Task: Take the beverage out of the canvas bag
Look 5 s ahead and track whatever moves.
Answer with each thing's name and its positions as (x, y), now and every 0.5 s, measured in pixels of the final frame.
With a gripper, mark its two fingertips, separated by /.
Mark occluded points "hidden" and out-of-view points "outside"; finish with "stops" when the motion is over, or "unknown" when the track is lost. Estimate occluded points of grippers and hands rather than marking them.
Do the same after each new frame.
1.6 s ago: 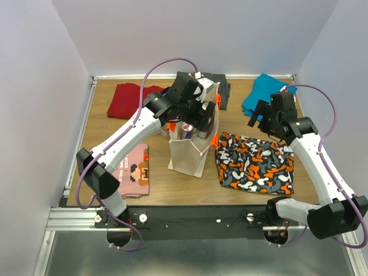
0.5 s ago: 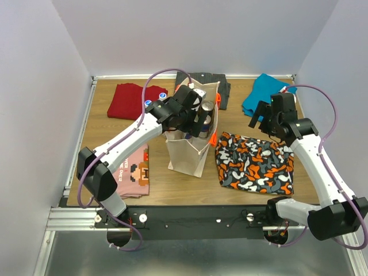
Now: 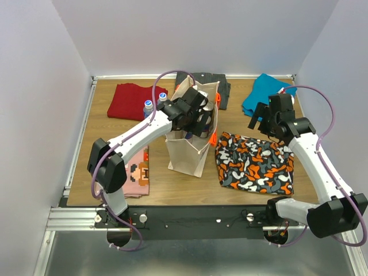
blue and silver drink can: (187, 133) (187, 133) (187, 133) (187, 133) (187, 133) (187, 133) (187, 133) (187, 133) (187, 133) (188, 129) (189, 126)
robot's left gripper: (180, 123)/(197, 131) (181, 120)/(199, 128) (180, 122)/(197, 129) (181, 124)/(198, 130) (181, 125)/(197, 130) (180, 128)/(196, 132) (182, 128)/(193, 130) (182, 128)/(193, 131) (182, 128)/(193, 131) (182, 121)/(194, 124) (184, 117)/(195, 120)

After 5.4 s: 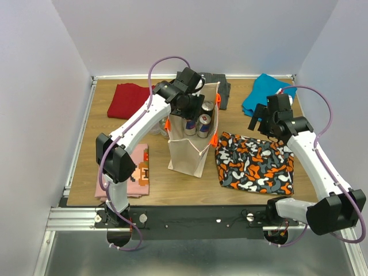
blue and silver drink can: (190, 125) (197, 117) (197, 113) (192, 102) (182, 88) (154, 81) (152, 103) (150, 125) (153, 131) (155, 132) (157, 133)
robot's left gripper: (185, 116)/(196, 120) (192, 107)/(203, 112) (192, 104)/(203, 109) (185, 92)/(197, 97) (171, 80)/(185, 84) (141, 76)/(156, 77) (135, 98)/(150, 97) (141, 121)/(154, 120) (146, 124)/(158, 123) (149, 128)/(161, 127) (150, 129)/(162, 128)

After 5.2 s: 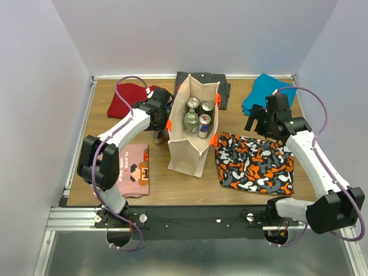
robot's left gripper: (151, 129)/(162, 128) (150, 127)/(161, 126) (148, 127)/(162, 126) (145, 125)/(163, 123) (143, 121)/(162, 119) (141, 115)/(161, 112) (142, 100)/(163, 98) (147, 111)/(168, 113) (159, 108)/(179, 113) (171, 111)/(190, 118) (178, 108)/(197, 116)
robot's right gripper: (246, 128)/(265, 134) (246, 128)/(265, 134) (246, 128)/(265, 134) (246, 128)/(265, 134) (246, 128)/(265, 134) (247, 127)/(266, 134) (245, 114)/(263, 122) (236, 117)/(253, 123) (224, 116)/(237, 117) (212, 128)/(221, 127) (216, 130)/(216, 130)

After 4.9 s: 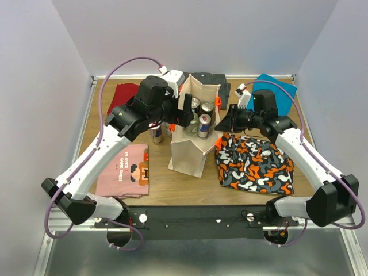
robot's left gripper: (174, 110)/(193, 116) (187, 109)/(206, 117) (191, 115)/(209, 123) (188, 114)/(207, 119) (184, 110)/(200, 113) (187, 109)/(199, 111) (186, 110)/(198, 112) (186, 113)/(197, 114) (187, 113)/(195, 114) stops
robot's right gripper: (215, 128)/(217, 128) (218, 133)/(218, 133) (221, 131)/(222, 131) (222, 133)/(223, 133) stops

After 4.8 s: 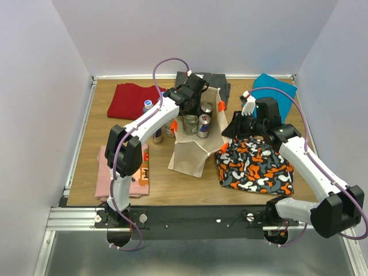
clear glass bottle: (191, 122) (191, 122) (191, 122) (191, 122) (190, 124) (188, 120) (191, 120) (194, 119) (191, 116) (189, 113) (179, 109)
robot's left gripper: (189, 111)/(195, 112) (189, 111)/(195, 112) (189, 111)/(195, 112) (189, 111)/(194, 112) (188, 115)/(194, 117) (187, 110)/(193, 112) (191, 110)/(197, 112) (191, 106)/(198, 108) (188, 103)/(194, 105) (185, 98)/(192, 100) (174, 93)/(182, 95)

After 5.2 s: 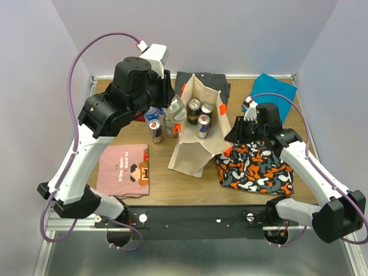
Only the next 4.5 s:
clear glass bottle: (174, 107) (158, 119) (154, 132) (160, 135) (161, 135) (163, 136) (165, 138) stops
robot's left gripper: (166, 90)/(174, 92) (147, 98)/(155, 99) (150, 120)/(157, 121) (157, 121)/(164, 122) (161, 121)/(167, 122) (160, 122)/(166, 123) (162, 123)/(168, 124) (164, 123)/(170, 124) stops
robot's right gripper: (224, 139)/(228, 139) (224, 139)/(228, 139) (225, 140)/(228, 140) (225, 140)/(228, 140) (226, 137)/(227, 137) (225, 132)/(226, 132) (227, 128)/(227, 127) (227, 126)/(227, 126) (229, 125)/(229, 125) (227, 125)/(232, 124)

